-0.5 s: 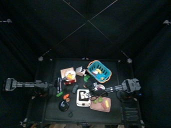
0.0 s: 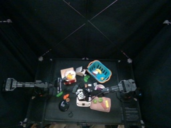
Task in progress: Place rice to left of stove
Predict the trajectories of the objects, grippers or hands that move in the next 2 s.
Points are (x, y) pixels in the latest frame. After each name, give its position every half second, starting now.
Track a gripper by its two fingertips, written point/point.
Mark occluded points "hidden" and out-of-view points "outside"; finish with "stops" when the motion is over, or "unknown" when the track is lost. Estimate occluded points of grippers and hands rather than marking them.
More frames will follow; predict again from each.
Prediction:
white rice packet: (80, 94) (82, 94) (80, 95) (74, 97) (73, 98)
white slotted spatula: (83, 95) (85, 94) (83, 95) (77, 98) (77, 99)
robot's right gripper: (76, 96)/(80, 93) (81, 94)/(85, 92) (76, 96)/(80, 94) (71, 100)/(75, 97) (70, 100)/(75, 97)

